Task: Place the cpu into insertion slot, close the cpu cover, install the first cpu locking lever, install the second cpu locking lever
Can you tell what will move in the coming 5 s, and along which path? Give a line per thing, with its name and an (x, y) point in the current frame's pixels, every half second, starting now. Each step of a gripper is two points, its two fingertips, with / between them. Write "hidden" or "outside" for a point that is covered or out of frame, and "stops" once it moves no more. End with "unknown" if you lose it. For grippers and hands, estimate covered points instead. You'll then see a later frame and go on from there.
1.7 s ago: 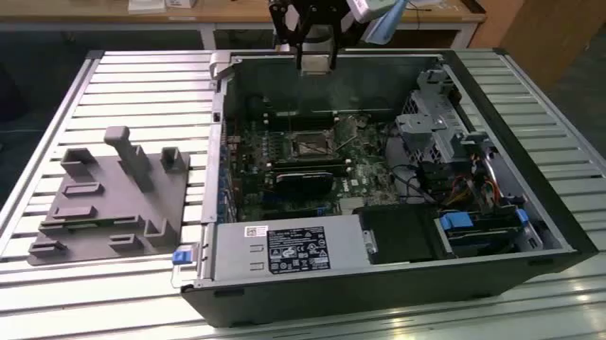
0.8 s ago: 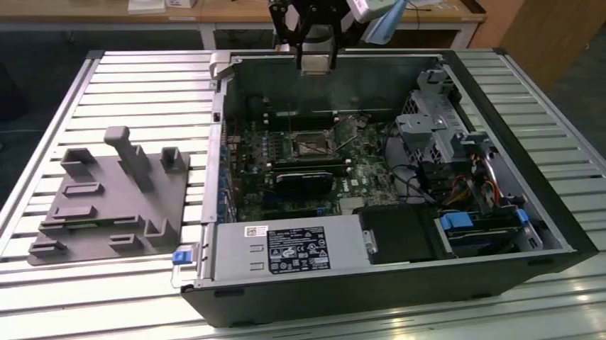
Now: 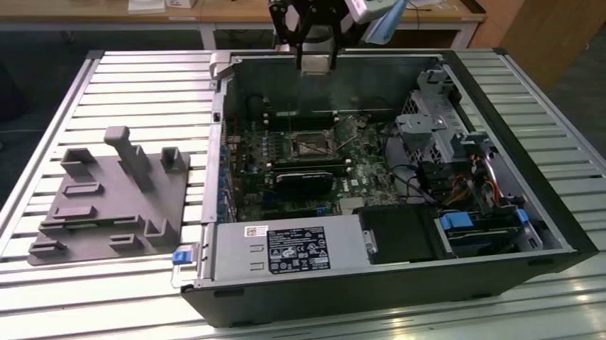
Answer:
square silver CPU: (315, 64) (315, 66) (315, 68) (315, 70) (315, 72) (315, 74) (315, 75) (315, 77) (316, 79) stops
gripper: (328, 77)/(301, 76) (329, 79)/(301, 77) (329, 81)/(302, 78) (330, 83)/(303, 79) (330, 85)/(303, 80) (331, 87)/(304, 81) (331, 89)/(305, 81) (331, 91)/(307, 82) (331, 93)/(308, 83) stops

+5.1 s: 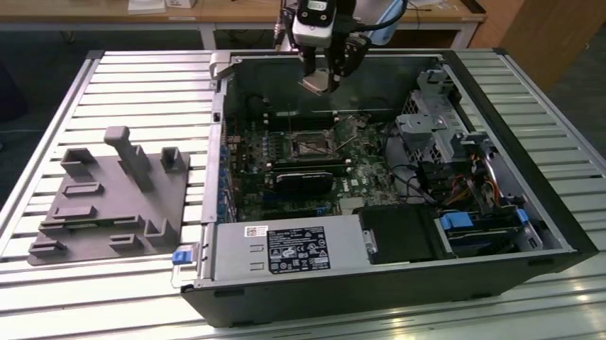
square silver CPU: (316, 83) (316, 85) (316, 87) (316, 90) (316, 93) (315, 95) (315, 98) (315, 100) (315, 103) (316, 106) (316, 108)
gripper: (331, 98)/(311, 85) (331, 100)/(312, 86) (330, 103)/(313, 89) (330, 107)/(315, 91) (329, 110)/(316, 93) (328, 113)/(317, 96) (327, 115)/(319, 98) (326, 118)/(320, 100) (325, 121)/(321, 103) (325, 123)/(321, 105) (325, 126)/(321, 108)

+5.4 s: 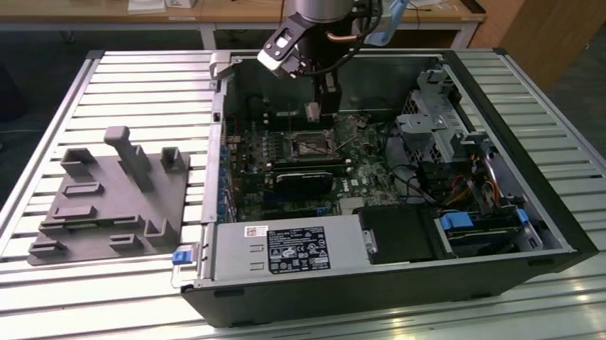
square silver CPU: (316, 111) (316, 115) (315, 119) (315, 123) (314, 126) (314, 131) (313, 134) (313, 136) (312, 138) stops
gripper: (325, 129)/(321, 111) (325, 132)/(320, 114) (325, 135)/(319, 118) (324, 139)/(319, 122) (322, 143)/(318, 125) (322, 147)/(317, 129) (321, 149)/(316, 132) (320, 151)/(316, 135) stops

